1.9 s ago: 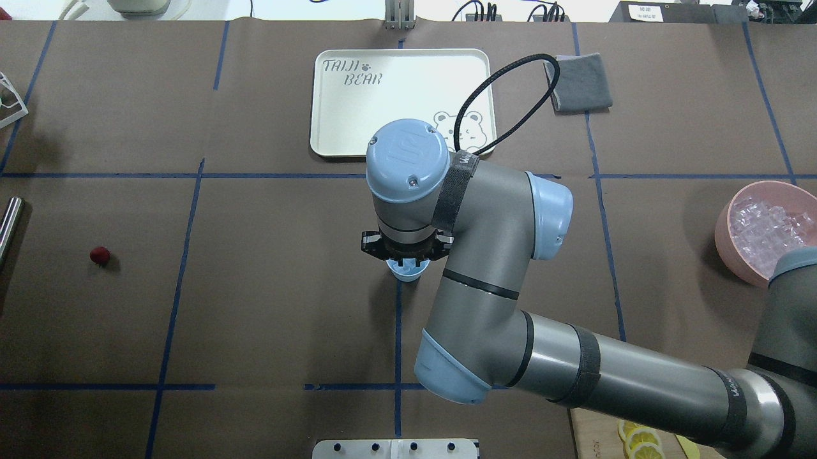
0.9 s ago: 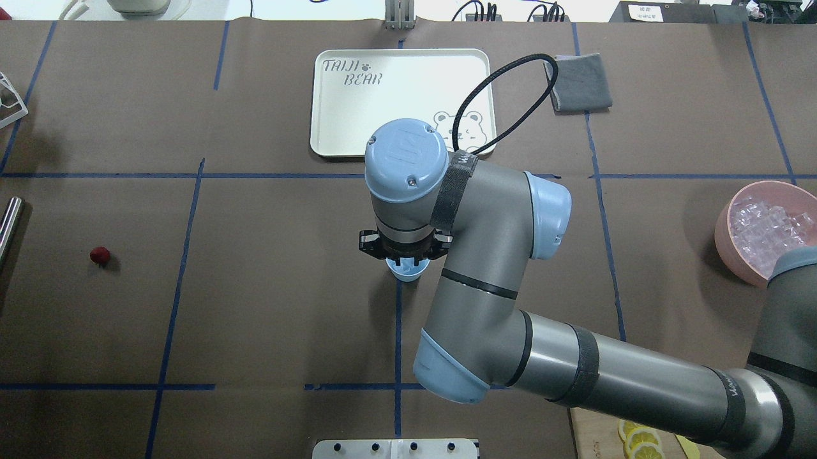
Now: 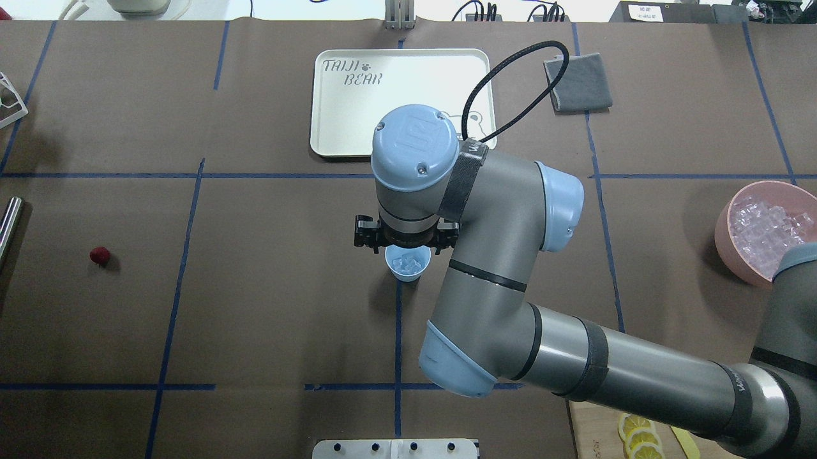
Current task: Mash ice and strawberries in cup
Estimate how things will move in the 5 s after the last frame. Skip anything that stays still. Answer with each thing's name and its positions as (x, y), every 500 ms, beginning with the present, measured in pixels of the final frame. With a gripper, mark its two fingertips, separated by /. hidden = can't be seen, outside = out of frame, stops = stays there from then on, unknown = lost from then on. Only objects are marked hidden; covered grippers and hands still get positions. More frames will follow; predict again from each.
robot's left gripper: outside outside outside/(15, 192) (40, 225)/(91, 223) (77, 245)/(125, 242) (77, 251)/(124, 247) (73, 254)/(121, 250) (76, 254)/(120, 250) (82, 253)/(119, 250) (90, 252)/(112, 250) (91, 245)/(108, 243)
robot's right gripper: (380, 247)/(435, 247) (439, 186)/(497, 189) (585, 134)/(642, 128) (765, 122)/(816, 109) outside outside stops

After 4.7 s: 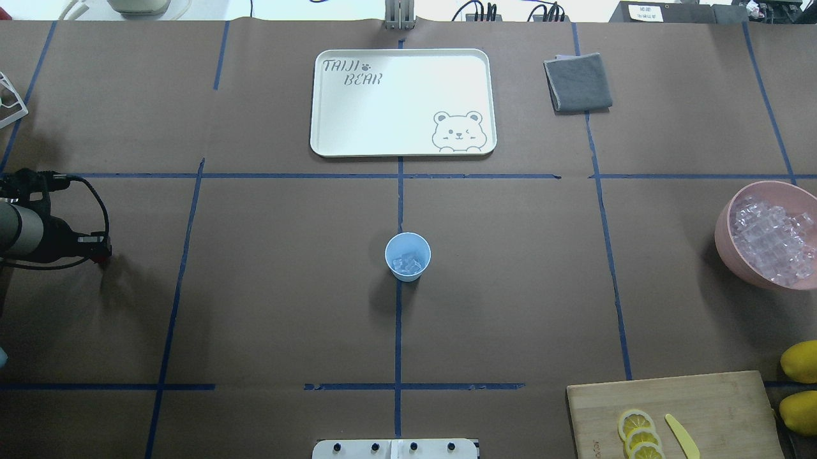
red strawberry: (100, 256) (108, 242) (178, 215) (275, 218) (356, 223) (384, 238) (401, 255) (408, 261) (411, 256) (402, 261) (398, 263)
robot's left gripper: (92, 251)/(109, 249) (93, 241)/(111, 239) (168, 216)/(188, 211) (280, 226)/(299, 219) (349, 223)/(367, 216) (379, 238)/(396, 231) (393, 256)/(410, 250) (399, 262)/(416, 256) (401, 257)/(421, 251) (395, 252)/(422, 243) (365, 233)/(414, 216)

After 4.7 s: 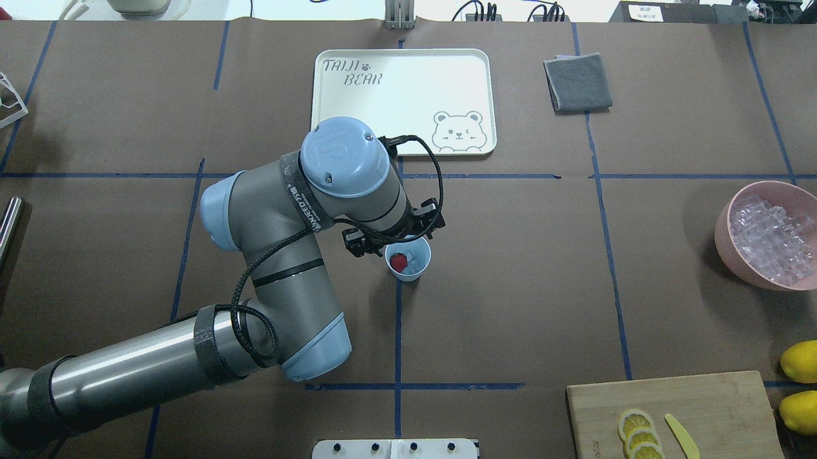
robot's left gripper: (385, 250)/(424, 236) (343, 222)/(393, 206) (253, 194)/(307, 183) (147, 182)/(204, 181) (23, 170)/(81, 177) outside/(10, 195) outside/(0, 207) outside/(8, 198) outside/(30, 205) stops

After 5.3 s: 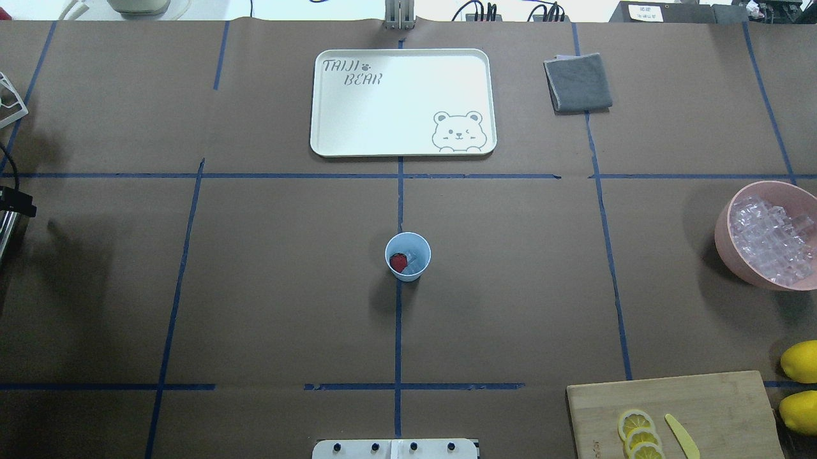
steel muddler with black tip: (4, 242) (4, 242) (4, 242) (4, 242) (5, 243) (5, 224) (19, 180) (71, 134) (123, 88) (209, 82) (265, 82)
robot's left gripper: outside/(31, 211) outside/(28, 215) outside/(30, 217) outside/(32, 218) outside/(28, 219) (14, 214)/(28, 214) outside/(15, 155) (21, 66)/(38, 72) (112, 18)/(129, 20) (207, 21)/(222, 25) (258, 36)/(272, 43)

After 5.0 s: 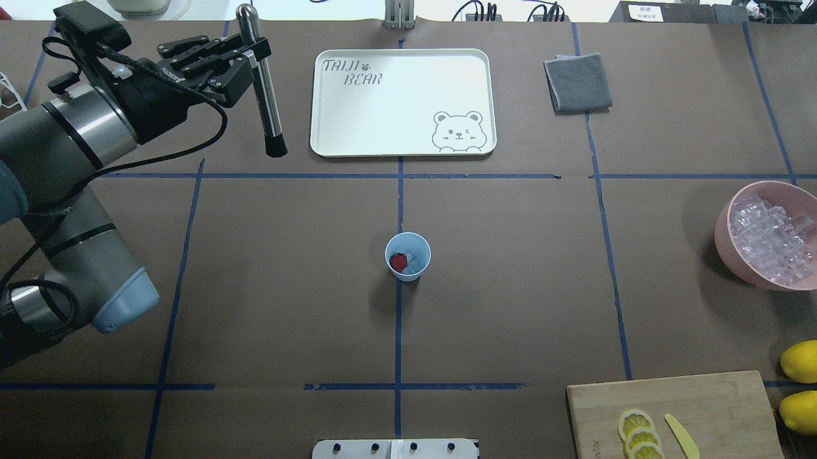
steel muddler with black tip: (262, 80) (331, 119) (379, 171) (392, 182) (399, 194) (404, 207) (404, 211) (402, 215) (401, 218) (402, 219) (404, 204)
robot's left gripper: (257, 36)/(271, 44) (335, 85)/(349, 95) (375, 134)/(390, 145) (387, 145)/(401, 156) (396, 162)/(410, 172) (402, 174)/(416, 185) (401, 178)/(415, 188) (400, 182)/(413, 191) (399, 186)/(412, 196) (398, 186)/(412, 196) (399, 173)/(413, 183)

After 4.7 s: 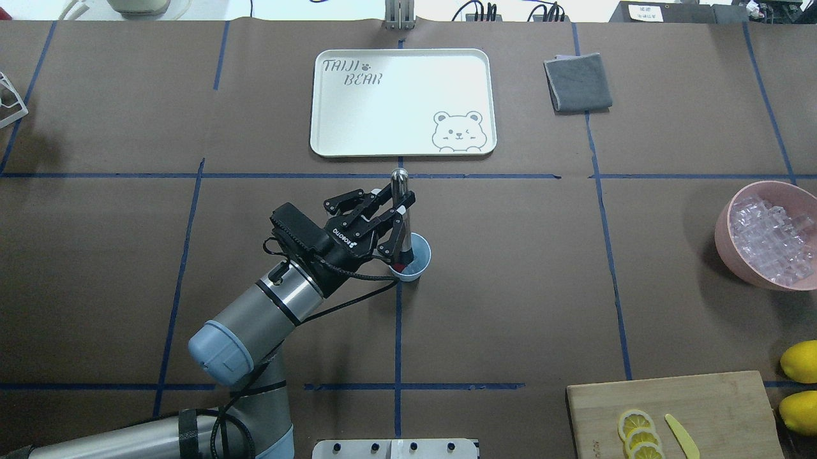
steel muddler with black tip: (403, 218) (405, 195) (356, 146) (274, 125) (159, 144) (63, 161) hidden hidden hidden hidden hidden
robot's left gripper: (400, 184)/(413, 194) (400, 161)/(414, 171) (368, 106)/(382, 117) (268, 58)/(278, 62) (156, 84)/(166, 82) (38, 131)/(50, 126) outside outside outside outside outside

